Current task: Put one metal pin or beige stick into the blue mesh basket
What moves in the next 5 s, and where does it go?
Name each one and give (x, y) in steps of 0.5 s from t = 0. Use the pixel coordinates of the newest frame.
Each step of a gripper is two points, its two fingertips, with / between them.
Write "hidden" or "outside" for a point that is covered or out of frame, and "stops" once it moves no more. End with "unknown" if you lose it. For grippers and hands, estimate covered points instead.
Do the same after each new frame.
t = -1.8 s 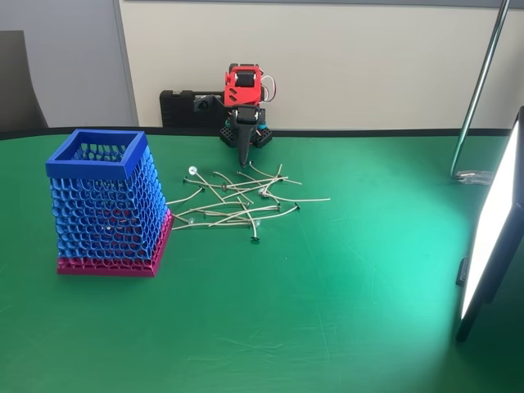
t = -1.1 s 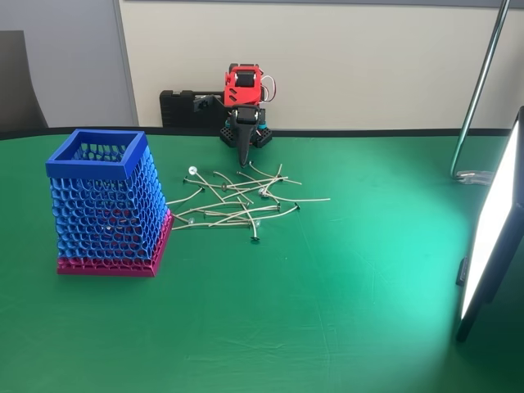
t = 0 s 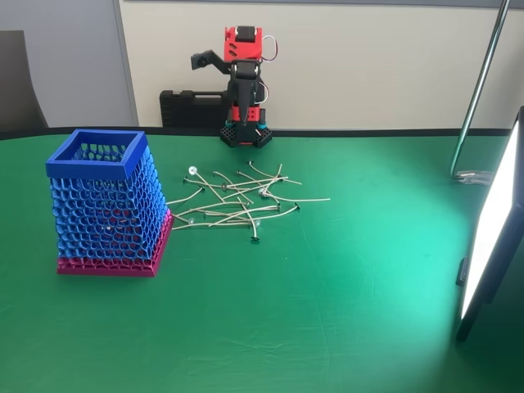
gripper: (243, 126)/(243, 126) (231, 133)/(231, 133) (228, 141)/(228, 141) (225, 154)/(225, 154) (237, 167)/(237, 167) (236, 177)/(246, 179) (246, 190)/(258, 191) (245, 194)/(255, 196) (241, 199)/(249, 200) (241, 204)/(249, 206) (244, 204)/(250, 205)

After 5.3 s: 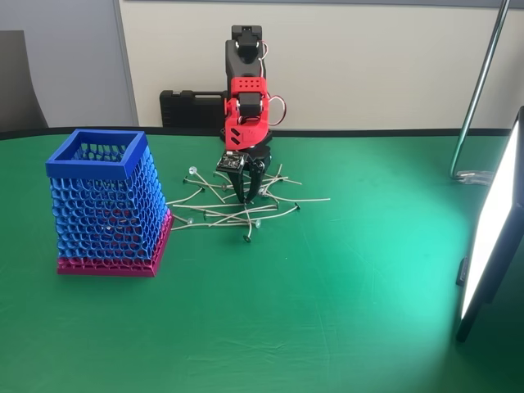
beige stick with metal tab: (210, 206) (209, 203) (213, 188) (222, 161) (234, 96) (189, 54) (113, 75) (82, 109) (97, 167) (114, 227) (115, 231)
gripper: (244, 203)/(246, 204) (242, 202)/(244, 203) (247, 190)/(248, 190) (261, 161)/(262, 161) (260, 95)/(261, 95) (189, 54)/(189, 53) (127, 67)/(127, 66) (96, 101)/(96, 100) (108, 124)/(108, 123) (97, 117)/(95, 104) (118, 102)/(118, 102)

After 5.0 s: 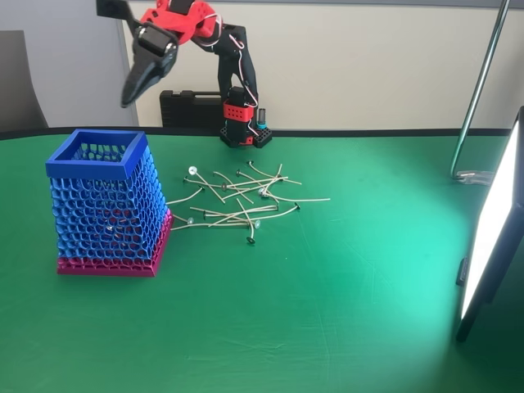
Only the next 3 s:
gripper: (124, 102)/(124, 102) (206, 73)/(206, 73) (239, 99)/(239, 99) (239, 137)/(239, 137) (238, 162)/(238, 162) stops

